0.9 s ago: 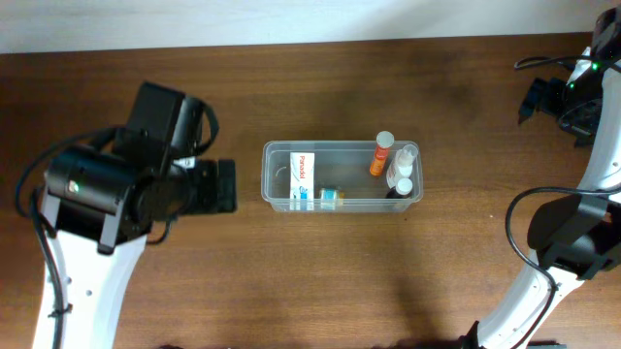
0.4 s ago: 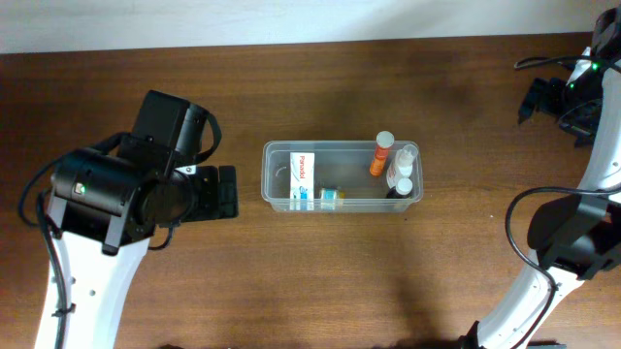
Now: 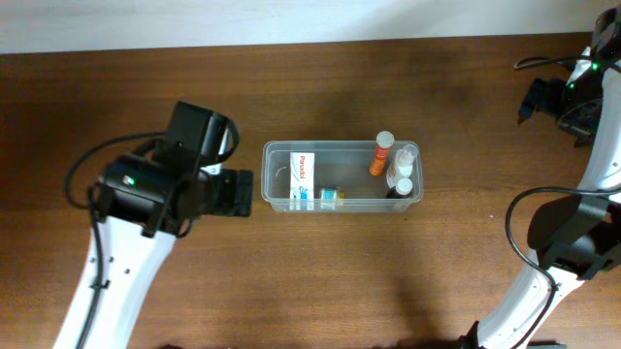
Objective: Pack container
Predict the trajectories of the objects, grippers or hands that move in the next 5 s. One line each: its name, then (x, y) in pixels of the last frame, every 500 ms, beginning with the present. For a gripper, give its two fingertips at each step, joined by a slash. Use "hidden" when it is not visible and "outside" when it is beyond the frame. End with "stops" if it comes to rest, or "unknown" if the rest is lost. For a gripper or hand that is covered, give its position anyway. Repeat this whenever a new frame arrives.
robot's left gripper: (185, 189)/(242, 193) (180, 202)/(232, 211) (161, 226)/(215, 228) (146, 223)/(202, 222) (144, 213)/(202, 213) (159, 222)/(212, 223) stops
robot's right gripper: (520, 121)/(568, 142) (520, 121)/(567, 143) (520, 121)/(567, 143) (520, 121)/(567, 143) (520, 121)/(567, 143) (520, 121)/(568, 143) (520, 121)/(567, 143) (520, 121)/(567, 143) (519, 121)/(567, 143) (485, 100)/(545, 112) (469, 114)/(531, 121)

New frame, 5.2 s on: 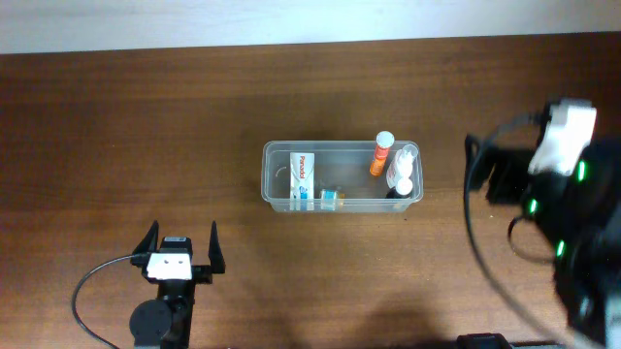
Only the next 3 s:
robot's right gripper: (467, 138)/(528, 140) (437, 200)/(490, 188) (427, 211)/(479, 196) (433, 209)/(487, 192) (432, 208)/(485, 193) (430, 209)/(481, 198) (426, 216)/(474, 208)

